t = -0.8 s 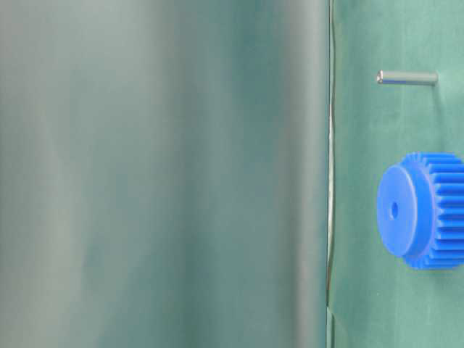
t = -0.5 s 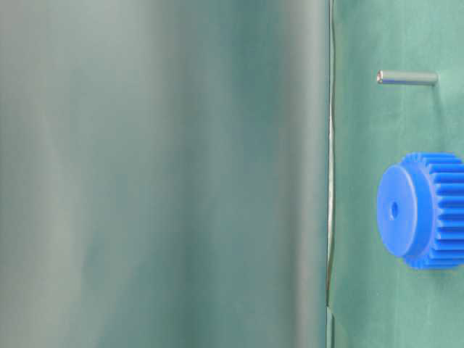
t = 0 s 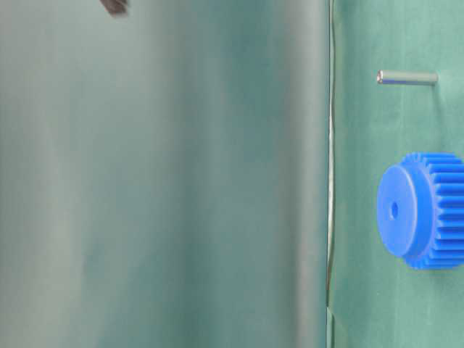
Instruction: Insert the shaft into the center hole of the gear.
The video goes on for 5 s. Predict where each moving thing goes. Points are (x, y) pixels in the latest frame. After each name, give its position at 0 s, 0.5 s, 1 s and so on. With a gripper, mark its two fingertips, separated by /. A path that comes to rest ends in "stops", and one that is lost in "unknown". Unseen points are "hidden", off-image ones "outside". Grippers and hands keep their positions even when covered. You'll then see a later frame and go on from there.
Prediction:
metal shaft: (407, 78) (407, 78) (407, 78) (407, 77) (406, 79) (366, 86) (295, 97) (295, 167) (306, 212) (366, 210) (361, 211)
black robot gripper: (123, 13)/(116, 15) (279, 79)/(259, 82) (363, 84)/(337, 82) (392, 85)/(375, 83) (387, 86)/(379, 86) (346, 93)/(340, 93) (273, 103)/(269, 103) (273, 174)/(270, 173) (284, 220)/(280, 218) (346, 221)/(341, 218) (341, 222)/(336, 219)

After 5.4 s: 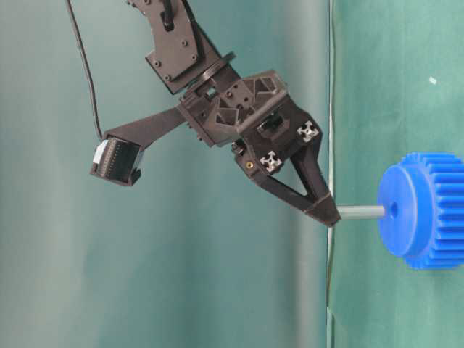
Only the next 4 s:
metal shaft: (355, 212) (371, 210) (379, 210) (398, 210) (407, 210) (410, 210) hidden (412, 210) (412, 210)
black robot gripper: (334, 223)/(330, 220) (351, 221)/(346, 218) (359, 221)/(354, 218) (377, 221)/(372, 217) (388, 220)/(380, 216) (396, 223)/(378, 213) (348, 221)/(322, 207) (251, 169)/(233, 159) (194, 65)/(187, 60)

